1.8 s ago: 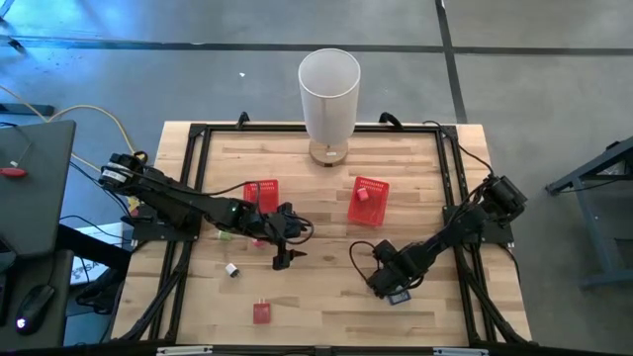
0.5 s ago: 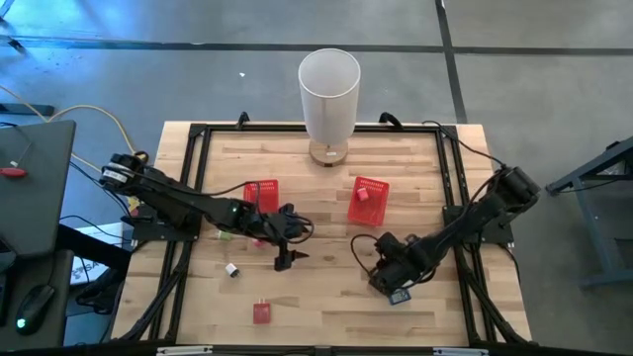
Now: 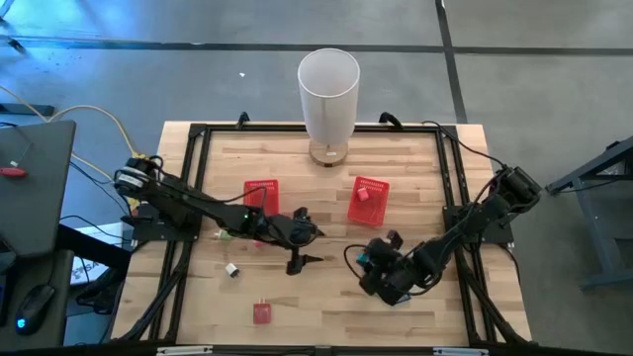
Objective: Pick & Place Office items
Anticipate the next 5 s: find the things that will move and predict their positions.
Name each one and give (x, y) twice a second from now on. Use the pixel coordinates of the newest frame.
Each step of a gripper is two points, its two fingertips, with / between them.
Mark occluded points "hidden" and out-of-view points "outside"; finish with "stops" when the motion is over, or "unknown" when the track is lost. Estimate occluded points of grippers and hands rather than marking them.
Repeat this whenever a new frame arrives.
teal charger plug: (364, 260) (344, 254) (338, 254) (335, 253) (333, 252) (332, 252) (332, 252) (332, 252) (332, 251) (329, 250) (320, 244)
robot's left gripper: (325, 236)/(324, 259) (337, 247)/(332, 270) (344, 247)/(338, 271) (346, 246)/(340, 270) (346, 247)/(340, 269) (345, 252)/(342, 264) (344, 253)/(341, 264) (343, 254)/(341, 264) (342, 250)/(340, 261) (339, 246)/(338, 258) (325, 233)/(325, 245)
robot's right gripper: (357, 259)/(361, 252) (338, 257)/(342, 247) (331, 257)/(334, 247) (328, 256)/(331, 245) (326, 255)/(329, 244) (326, 256)/(329, 245) (327, 260)/(330, 245) (330, 261)/(337, 239) (354, 274)/(361, 250) (361, 266)/(370, 244) (362, 261)/(372, 241)

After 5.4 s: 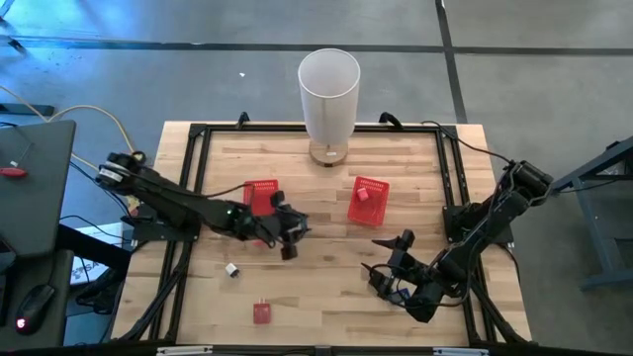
robot's left gripper: (309, 217)/(311, 227) (285, 201)/(290, 210) (264, 196)/(270, 203) (255, 191)/(262, 197) (255, 195)/(262, 201) (257, 196)/(264, 203) (256, 196)/(263, 202) (256, 196)/(263, 203) (257, 196)/(264, 203) (255, 194)/(266, 205) (257, 191)/(269, 202)

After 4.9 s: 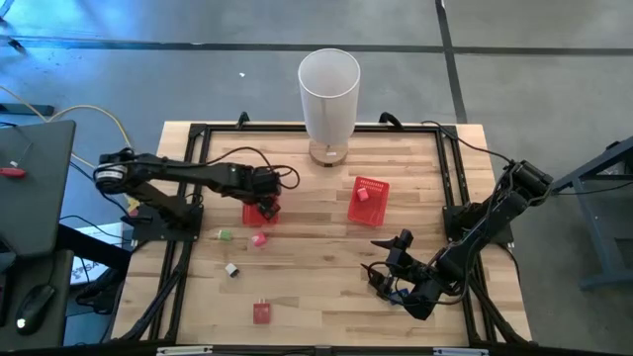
robot's left gripper: (256, 191)/(268, 202) (259, 198)/(269, 211) (260, 213)/(271, 226) (256, 229)/(268, 242) (249, 259)/(261, 269) (255, 292)/(264, 304) (251, 305)/(260, 318) (265, 324)/(264, 348) (265, 323)/(269, 350) (243, 330)/(257, 348) (239, 339)/outside
robot's right gripper: (362, 263)/(371, 242) (362, 263)/(371, 243) (362, 262)/(371, 242) (362, 264)/(371, 244) (360, 271)/(368, 251) (354, 283)/(361, 262) (356, 289)/(362, 267) (356, 290)/(361, 269) (358, 294)/(362, 272) (358, 296)/(363, 274) (362, 302)/(365, 279)

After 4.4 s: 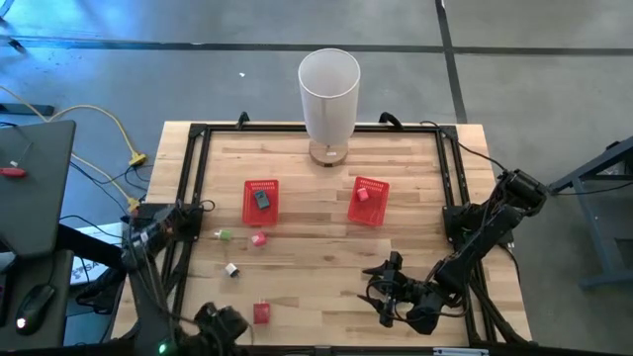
robot's left gripper: (244, 326)/(257, 346) (239, 338)/outside (245, 338)/outside (247, 337)/(264, 348) (247, 330)/(265, 337) (246, 330)/(264, 336) (247, 330)/(265, 335) (247, 330)/(266, 336) (254, 331)/(273, 339) (250, 333)/(269, 340) (252, 328)/(271, 334)
robot's right gripper: (358, 295)/(363, 273) (360, 300)/(364, 277) (364, 312)/(366, 289) (363, 317)/(364, 294) (363, 317)/(364, 294) stops

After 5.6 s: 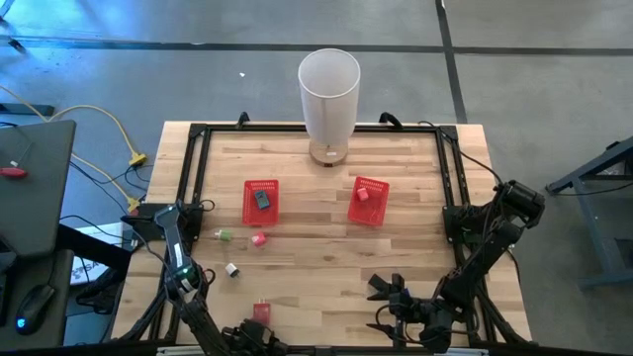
robot's right gripper: (367, 324)/(368, 300) (367, 324)/(367, 300) (366, 325)/(367, 302) (367, 326)/(367, 303) (367, 326)/(367, 303) (367, 326)/(367, 303) (367, 326)/(367, 303) (372, 337)/(369, 313) (375, 343)/(371, 319) stops

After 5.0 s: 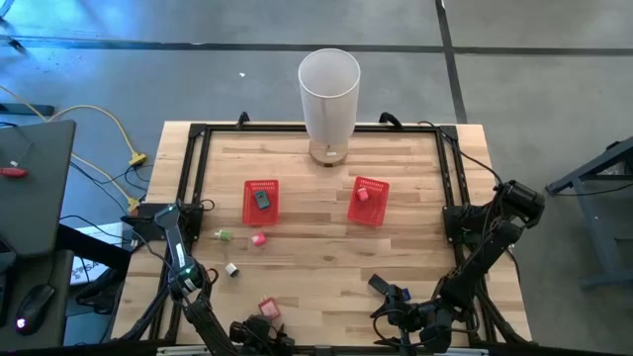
robot's left gripper: (262, 320)/(281, 326) (261, 320)/(286, 328) (258, 322)/(284, 328) (259, 322)/(284, 331) (260, 321)/(285, 329) (259, 321)/(286, 322) (259, 323)/(285, 316) (257, 320)/(282, 310) (259, 317)/(283, 307) (259, 313)/(283, 303) (253, 307)/(277, 295)

